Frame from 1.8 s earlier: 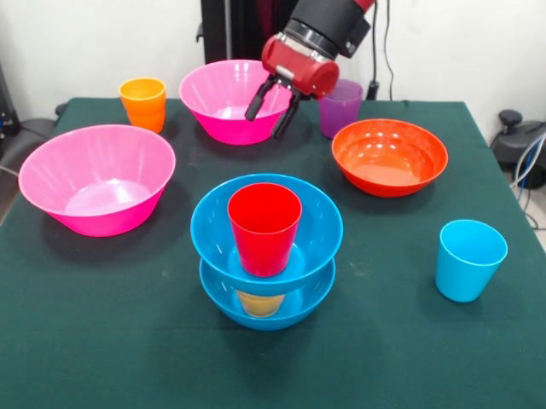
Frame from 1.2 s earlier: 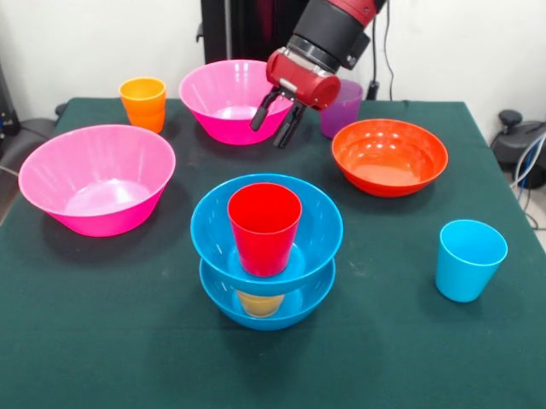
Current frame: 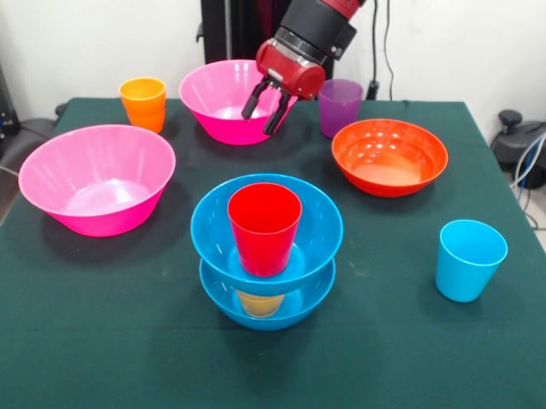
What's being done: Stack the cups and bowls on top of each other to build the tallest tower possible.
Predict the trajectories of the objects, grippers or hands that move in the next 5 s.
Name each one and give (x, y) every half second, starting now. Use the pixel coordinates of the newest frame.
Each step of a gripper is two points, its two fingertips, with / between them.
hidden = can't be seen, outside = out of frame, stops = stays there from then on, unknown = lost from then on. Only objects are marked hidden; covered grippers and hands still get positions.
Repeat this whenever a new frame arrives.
pink bowl: (237, 101) (237, 101) (237, 93) stops
gripper: (264, 130)/(248, 118) (259, 139)/(244, 127) (262, 134)/(247, 122) (270, 126)/(255, 114) (278, 120)/(262, 109) (283, 115)/(267, 104) (284, 112)/(268, 102) (278, 107)/(264, 96) (269, 104)/(255, 92) (255, 113)/(241, 101) (253, 120)/(240, 108)

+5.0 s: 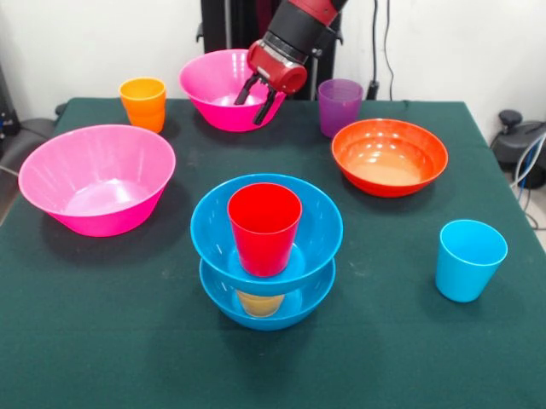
pink bowl: (237, 89) (235, 88) (232, 88) (249, 81) (278, 53) (287, 20) (273, 2) hidden hidden hidden (265, 5)
gripper: (253, 120)/(240, 108) (254, 121)/(246, 113) (251, 112)/(250, 111) (263, 89)/(262, 89) (293, 55)/(293, 55) (313, 14)/(313, 14) outside outside outside outside outside

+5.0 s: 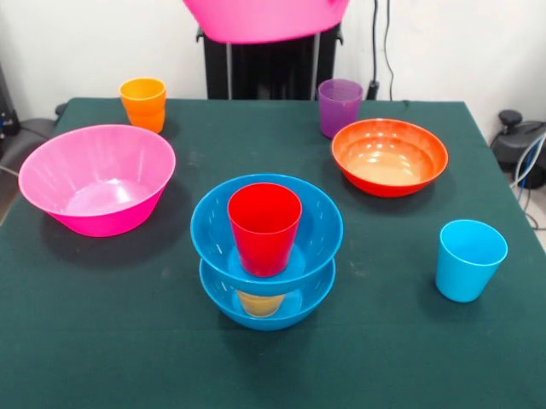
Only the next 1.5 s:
pink bowl: (265, 5) (262, 27) (267, 52) (262, 81)
gripper: outside (337, 29)/(337, 29) (353, 54)/(353, 54) (350, 95)/(350, 95)

